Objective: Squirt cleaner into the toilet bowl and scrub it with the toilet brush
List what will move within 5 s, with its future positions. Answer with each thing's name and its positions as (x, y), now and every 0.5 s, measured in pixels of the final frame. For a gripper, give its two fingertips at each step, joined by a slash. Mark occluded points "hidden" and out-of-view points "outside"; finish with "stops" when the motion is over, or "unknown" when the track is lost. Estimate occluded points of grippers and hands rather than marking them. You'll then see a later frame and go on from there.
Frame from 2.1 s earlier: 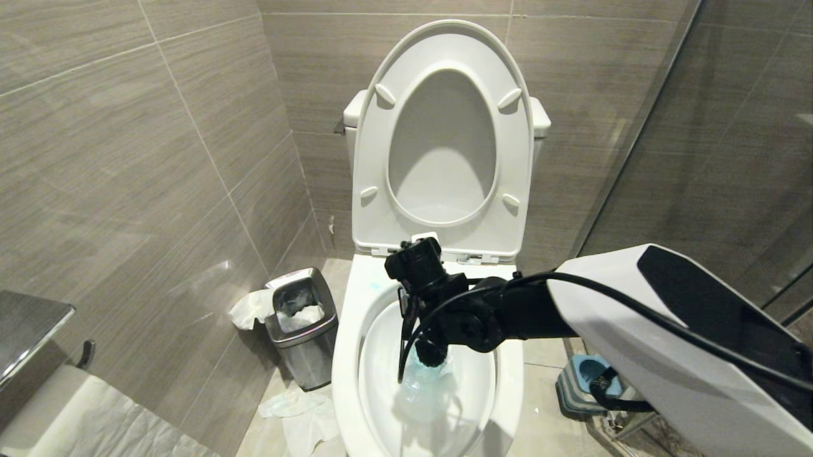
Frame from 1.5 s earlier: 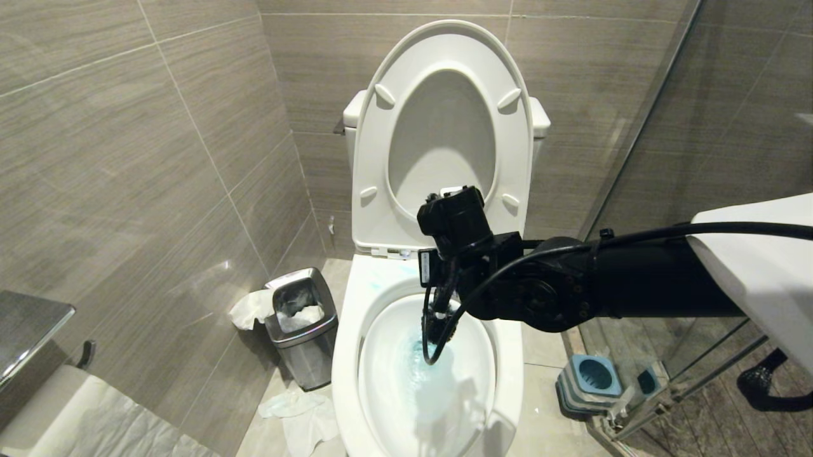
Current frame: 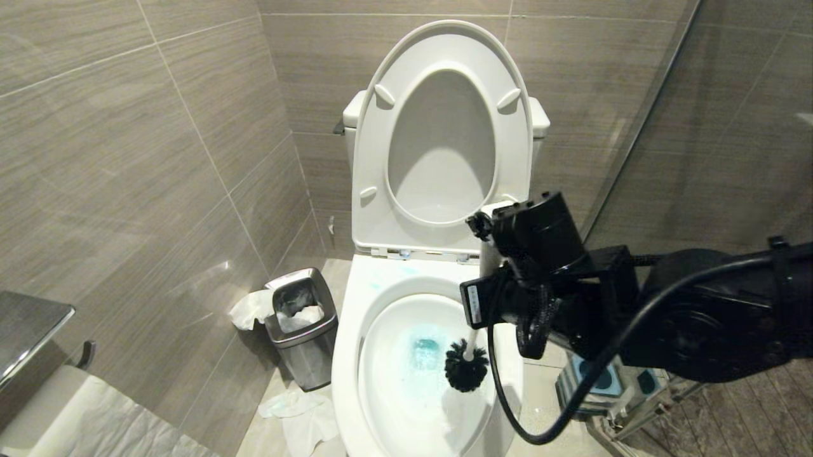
white toilet brush with black bristles: (479, 311) (476, 290) (474, 292) (475, 291) (475, 288) (492, 281) (511, 273) (576, 259) (649, 245) (640, 264) (634, 288)
robot's right gripper: (476, 283)/(486, 281) (471, 257)/(480, 255) (469, 258)/(479, 256) (469, 258)/(479, 256) (468, 255)/(478, 252) (465, 253)/(475, 251) (493, 243)/(504, 241) (589, 216)/(601, 215) (653, 219)/(665, 220) (657, 245)/(668, 246) (646, 266)/(656, 267)

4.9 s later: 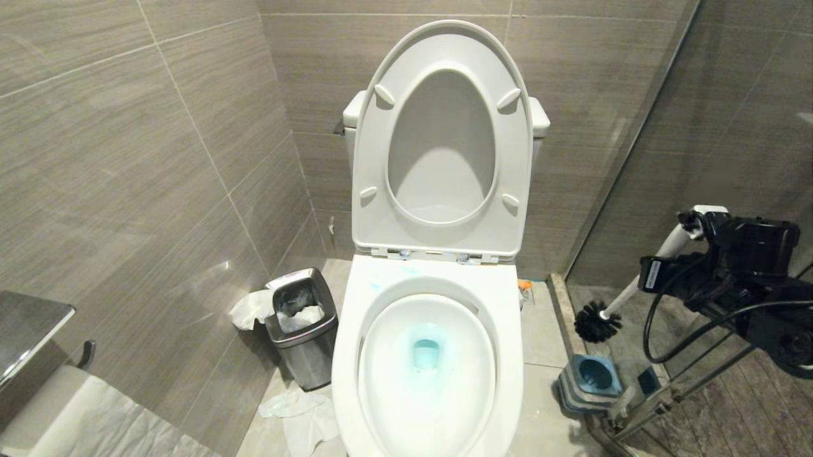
white toilet brush with black bristles: (633, 281) (641, 316) (633, 331) (625, 335) (619, 340) stops
robot's right gripper: (646, 259)/(655, 260) (652, 292)/(661, 293) (647, 305)/(656, 306) (637, 305)/(645, 306) (629, 311)/(637, 313) (624, 328)/(631, 329) (623, 334)/(630, 336) (612, 332)/(644, 337) (618, 336)/(663, 341) (637, 332)/(692, 334) (677, 310)/(702, 310)

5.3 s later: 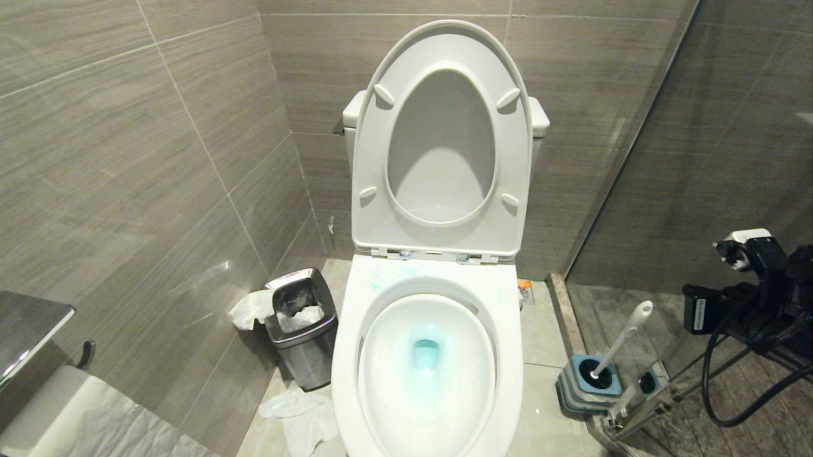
robot's right gripper: (684, 288)/(685, 288) (682, 260)/(683, 260) (768, 295)/(770, 295) outside outside outside outside stops

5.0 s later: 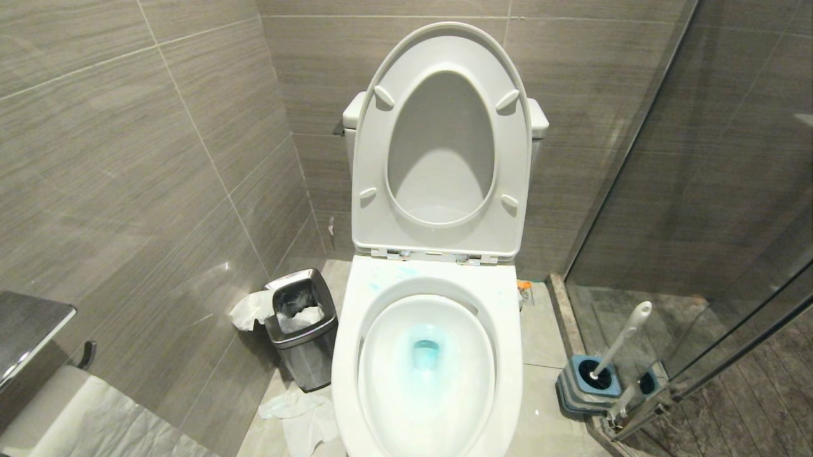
white toilet brush with black bristles: (616, 344) (616, 344) (616, 344) (616, 344) (616, 344) (616, 344) (616, 344) (616, 344) (618, 341) (628, 330) (643, 319)
chrome flush lever: (339, 128) (339, 128) (339, 128) (339, 128) (339, 128) (339, 128) (339, 128) (339, 128) (336, 121) (325, 89) (315, 60)
robot's left gripper: outside outside outside (33, 41)/(35, 41) (174, 5)/(176, 5) (245, 56)/(247, 56) (265, 59)/(267, 59) (282, 68)/(283, 68) (288, 70)/(290, 70) (285, 50)/(286, 50) (275, 21)/(277, 21)

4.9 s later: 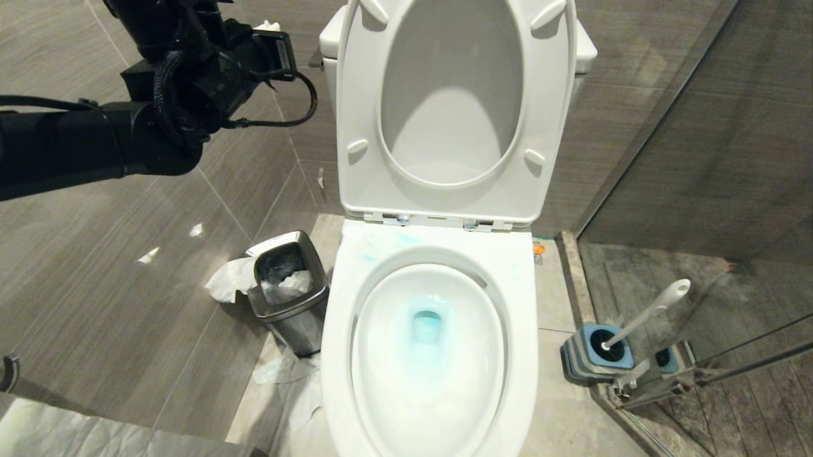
white toilet brush with black bristles: (639, 321) (653, 313) (668, 304) (677, 298) stops
robot's left gripper: (278, 27)/(279, 27) outside outside outside outside outside (311, 18)/(313, 19) (328, 44)/(330, 45) (320, 38)/(322, 38) outside outside

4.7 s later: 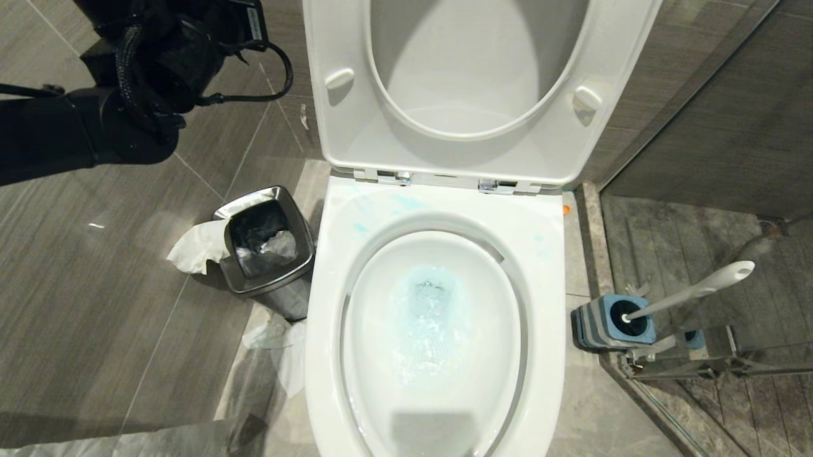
robot's left gripper: outside outside outside outside outside outside outside outside (315, 19)/(317, 19) stops

